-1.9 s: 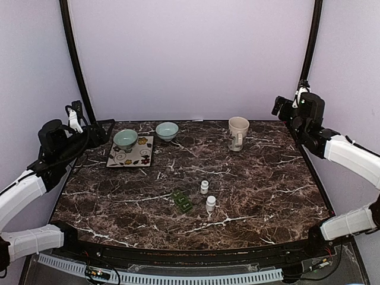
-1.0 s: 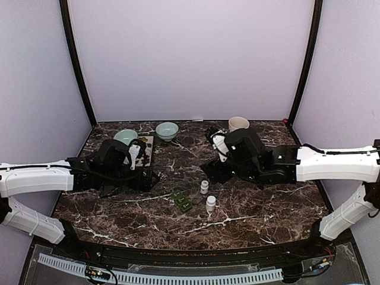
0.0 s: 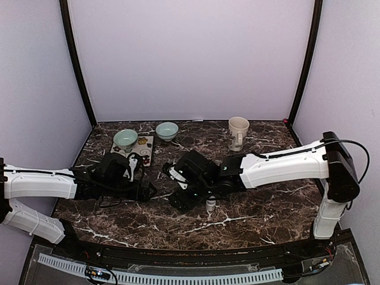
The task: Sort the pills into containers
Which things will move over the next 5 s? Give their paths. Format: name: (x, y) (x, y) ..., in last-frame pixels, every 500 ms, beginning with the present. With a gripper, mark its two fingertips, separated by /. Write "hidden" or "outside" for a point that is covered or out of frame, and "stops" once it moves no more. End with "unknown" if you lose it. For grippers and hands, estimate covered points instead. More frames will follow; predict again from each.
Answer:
green pill organizer: hidden hidden hidden (182, 201) (184, 202) (179, 194) (175, 181) (173, 178) (169, 176) stops
robot's left gripper: (138, 187)/(156, 191) (139, 189)/(157, 192) (139, 189)/(158, 192) (140, 190)/(158, 194) (141, 191)/(159, 195) (145, 188)/(163, 191) (147, 175)/(162, 178) (153, 169)/(160, 173) (156, 169)/(160, 174) (157, 171)/(159, 174) (158, 172)/(159, 175)
robot's right gripper: (171, 204)/(187, 187) (173, 211)/(188, 195) (174, 209)/(189, 193) (178, 208)/(191, 195) (182, 209)/(190, 200) (179, 205)/(186, 197) (176, 187)/(182, 180) (173, 185)/(178, 182) (171, 180)/(174, 179) (172, 183)/(174, 183) (172, 182)/(174, 183)

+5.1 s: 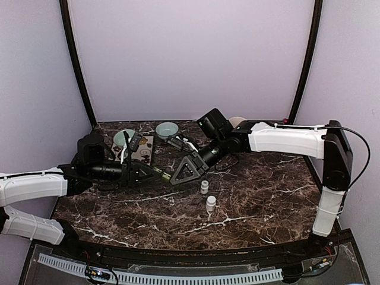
robot's left gripper: (158, 172)/(159, 175) (157, 171)/(158, 173) (159, 170)/(159, 172) (160, 171)/(160, 173) (161, 171)/(160, 172) (161, 172)/(160, 173) (163, 171)/(161, 172) (162, 172)/(162, 173) (162, 169)/(161, 169) stops
robot's right gripper: (172, 182)/(174, 183) (175, 184)/(176, 184) (174, 185)/(175, 186) (174, 186)/(176, 187) (172, 186)/(174, 186) (172, 186)/(173, 187) (171, 189)/(173, 187) (170, 191)/(173, 188) (168, 185)/(171, 183) (165, 177)/(167, 177) (165, 177)/(167, 177)

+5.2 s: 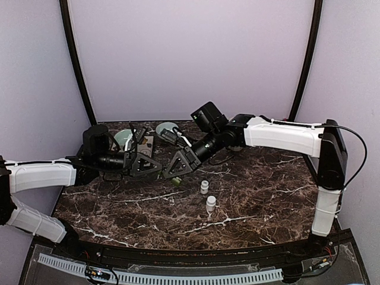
green pill organizer: (170, 178) (173, 178) (173, 180) (171, 181) (170, 180) (172, 180) (174, 179) (176, 178) (173, 176) (169, 173) (166, 168)
robot's left gripper: (163, 167)/(162, 167) (164, 167)/(163, 167) (165, 168)/(165, 168) (164, 168)/(165, 167) (163, 166)/(166, 164) (164, 164)/(168, 163) (167, 165)/(171, 164) (169, 163)/(173, 162) (169, 163)/(173, 162) (162, 161)/(166, 161) (157, 156)/(160, 158)
robot's right gripper: (165, 176)/(168, 176) (167, 178)/(170, 176) (167, 182)/(170, 178) (166, 183)/(170, 178) (166, 184)/(171, 178) (167, 185)/(171, 179) (171, 185)/(175, 179) (173, 184)/(178, 178) (172, 184)/(178, 178) (165, 179)/(170, 174) (162, 174)/(167, 169)

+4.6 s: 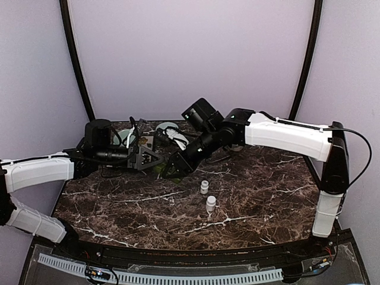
green pill organizer: (168, 172) (166, 167) (168, 168) (170, 169) (168, 174) (167, 177) (168, 178) (170, 179) (173, 179) (176, 180) (177, 185)
robot's left gripper: (161, 159)/(164, 160) (157, 156)/(159, 157) (160, 160)/(162, 161) (163, 161)/(166, 161) (164, 161)/(167, 161) (164, 162)/(167, 161) (165, 166)/(169, 165) (162, 161)/(169, 160) (139, 146)/(151, 143) (118, 154)/(130, 150) (113, 158)/(126, 152)
robot's right gripper: (164, 176)/(169, 171) (162, 174)/(167, 169) (164, 175)/(168, 169) (166, 176)/(170, 170) (163, 185)/(167, 177) (163, 186)/(167, 177) (167, 187)/(171, 177) (167, 186)/(171, 176) (172, 184)/(177, 174) (174, 185)/(178, 177) (176, 193)/(179, 185)

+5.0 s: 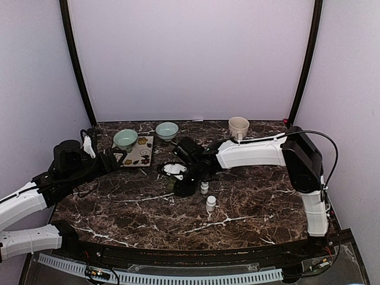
green pill organizer: (177, 185) (180, 191) (180, 192) (180, 191) (180, 190) (178, 188) stops
robot's right gripper: (176, 193)/(179, 185) (180, 199)/(183, 191) (180, 201)/(184, 190) (180, 202)/(184, 190) (176, 197)/(180, 189) (171, 193)/(177, 186) (173, 192)/(180, 186) (175, 196)/(183, 188) (172, 188)/(181, 179) (163, 161)/(184, 145) (192, 131)/(206, 128)

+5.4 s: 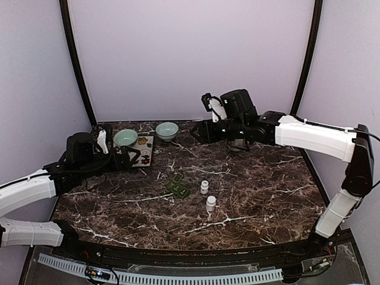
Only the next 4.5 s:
small white pill bottle: (204, 187) (204, 187) (204, 187) (204, 187) (204, 187) (204, 187) (203, 187) (200, 181) (186, 161) (172, 147)
robot's left gripper: (123, 156)/(139, 152) (129, 160)/(143, 159) (131, 164)/(145, 163) (130, 165)/(146, 163) (130, 165)/(145, 163) (130, 165)/(145, 163) (130, 165)/(145, 163) (133, 165)/(148, 163) (143, 160)/(154, 158) (157, 155)/(161, 152)
robot's right gripper: (192, 132)/(205, 129) (197, 161)/(210, 157) (197, 175)/(209, 171) (197, 182)/(208, 178) (198, 185)/(208, 181) (199, 187)/(208, 183) (201, 186)/(207, 184) (201, 184)/(206, 182) (185, 154)/(189, 153) (172, 143)/(176, 143)

